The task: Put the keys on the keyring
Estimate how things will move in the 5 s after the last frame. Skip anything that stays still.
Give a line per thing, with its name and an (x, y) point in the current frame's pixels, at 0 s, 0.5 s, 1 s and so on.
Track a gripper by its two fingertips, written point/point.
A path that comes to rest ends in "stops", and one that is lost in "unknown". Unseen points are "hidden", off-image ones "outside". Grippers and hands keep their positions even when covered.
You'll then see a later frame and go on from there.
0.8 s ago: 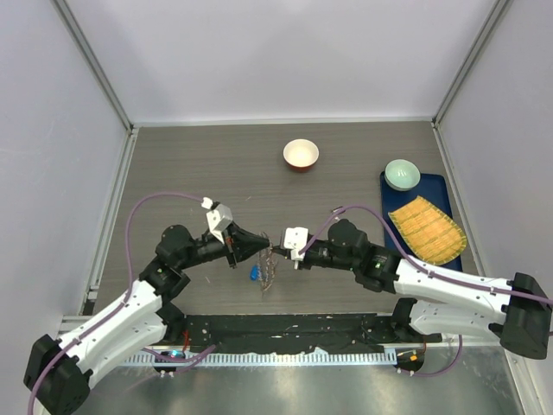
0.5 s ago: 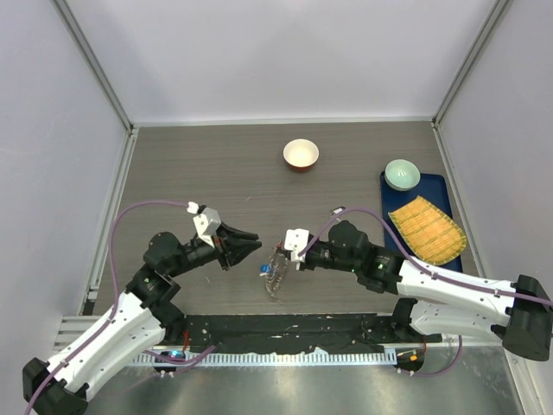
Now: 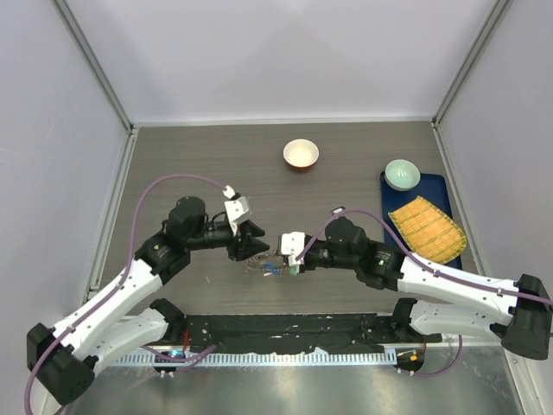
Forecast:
large metal keyring: (267, 263) (275, 266) (276, 266) (271, 269) (271, 270) (273, 267) (276, 272) (277, 270) (277, 269) (279, 269) (282, 270)
key with green tag: (294, 271) (288, 283) (291, 288) (288, 289) (292, 282) (295, 277) hidden hidden (297, 282) (294, 286) (299, 281)
robot's left gripper: (265, 234)/(269, 246) (266, 247)/(268, 263) (253, 240)/(260, 258) (249, 241)/(256, 258) (258, 240)/(261, 255) (268, 248)/(270, 260) (271, 264)/(274, 269) (269, 256)/(273, 263) (262, 238)/(266, 248) (270, 247)/(270, 260) (274, 259)/(274, 273)

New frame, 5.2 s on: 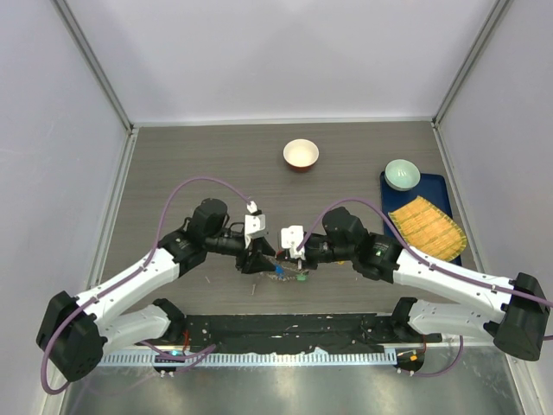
large metal keyring: (283, 271) (280, 270) (277, 269) (275, 266) (266, 256) (252, 239) (239, 225) (238, 212) (238, 199) (237, 188) (237, 188)
key with blue tag: (279, 271) (291, 283) (298, 287) (297, 279) (287, 267) (270, 252) (255, 239) (257, 225) (260, 210) (262, 197) (262, 197)
key with green tag: (302, 278) (304, 271) (308, 265) hidden hidden hidden (250, 211) (243, 195) (235, 180) (228, 166) (228, 166)
key with red tag: (278, 253) (277, 247) (273, 242) (267, 241) (258, 238) (245, 232) hidden hidden hidden (230, 186) (230, 186)
robot's left gripper: (275, 255)/(276, 268) (274, 259)/(274, 259) (267, 250)/(267, 250) (262, 246)/(262, 246) (257, 241)/(257, 241) (243, 230)/(243, 230) (230, 213)/(230, 213) (215, 195)/(215, 195) (201, 187)/(202, 186) (192, 191)/(208, 178) (149, 193)/(176, 178)
robot's right gripper: (277, 258)/(277, 257) (280, 254)/(280, 253) (275, 249)/(275, 248) (270, 251)/(270, 250) (263, 245)/(263, 244) (263, 241)/(265, 238) (276, 241)/(287, 225) (297, 227)/(324, 211) (306, 220)/(336, 209) (317, 216)/(348, 208) (336, 207)/(371, 204)

